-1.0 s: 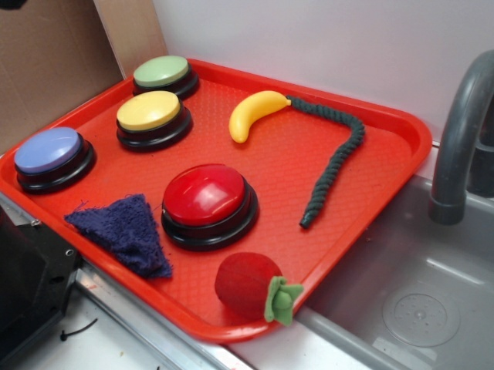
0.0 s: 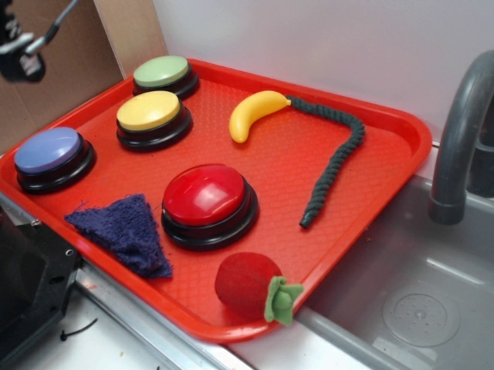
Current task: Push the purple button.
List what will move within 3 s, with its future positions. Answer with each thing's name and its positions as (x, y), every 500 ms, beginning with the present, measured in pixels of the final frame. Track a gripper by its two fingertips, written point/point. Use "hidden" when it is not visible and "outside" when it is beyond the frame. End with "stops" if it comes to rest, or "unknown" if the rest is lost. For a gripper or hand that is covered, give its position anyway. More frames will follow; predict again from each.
robot's right gripper: outside/(31, 79) (42, 120)/(71, 137) (77, 127)/(103, 149) (77, 132)/(102, 154) (41, 95)/(69, 114) (14, 61)/(45, 80) (21, 42)/(55, 61)

